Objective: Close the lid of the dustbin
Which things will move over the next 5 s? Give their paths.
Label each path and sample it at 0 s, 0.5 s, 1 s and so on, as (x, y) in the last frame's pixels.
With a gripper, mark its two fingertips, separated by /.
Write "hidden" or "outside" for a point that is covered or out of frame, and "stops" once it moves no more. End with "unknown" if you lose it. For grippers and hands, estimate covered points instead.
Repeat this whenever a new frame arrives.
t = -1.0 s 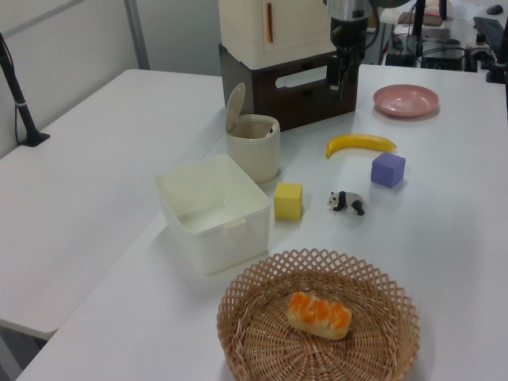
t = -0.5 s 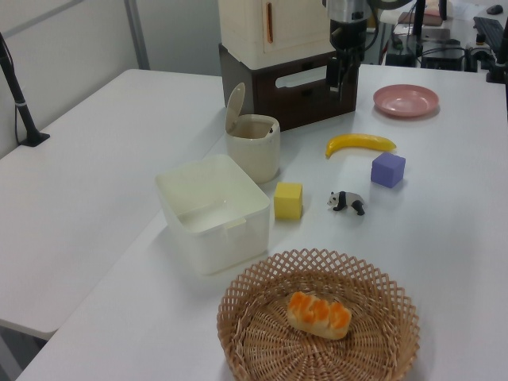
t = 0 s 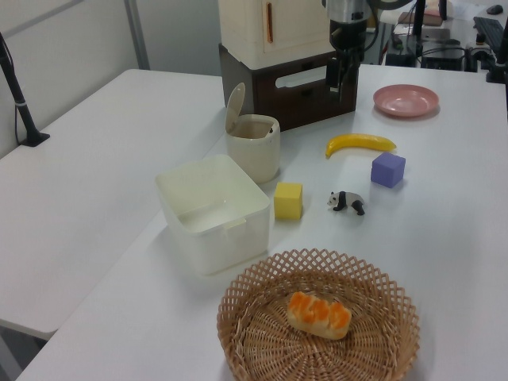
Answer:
cream dustbin lid: (235, 108) (235, 108) (235, 108) (235, 108) (235, 108) (236, 109) (243, 113) (250, 122) (253, 127) stops
gripper: (352, 84)/(336, 100) (316, 78)/(305, 87) (253, 71)/(251, 72) (238, 73)/(237, 74) (231, 75)/(230, 75) (235, 88)/(235, 88) (240, 100)/(240, 101) (246, 120)/(246, 120) (249, 127)/(249, 127) (250, 127)/(249, 127) (276, 109)/(276, 110)

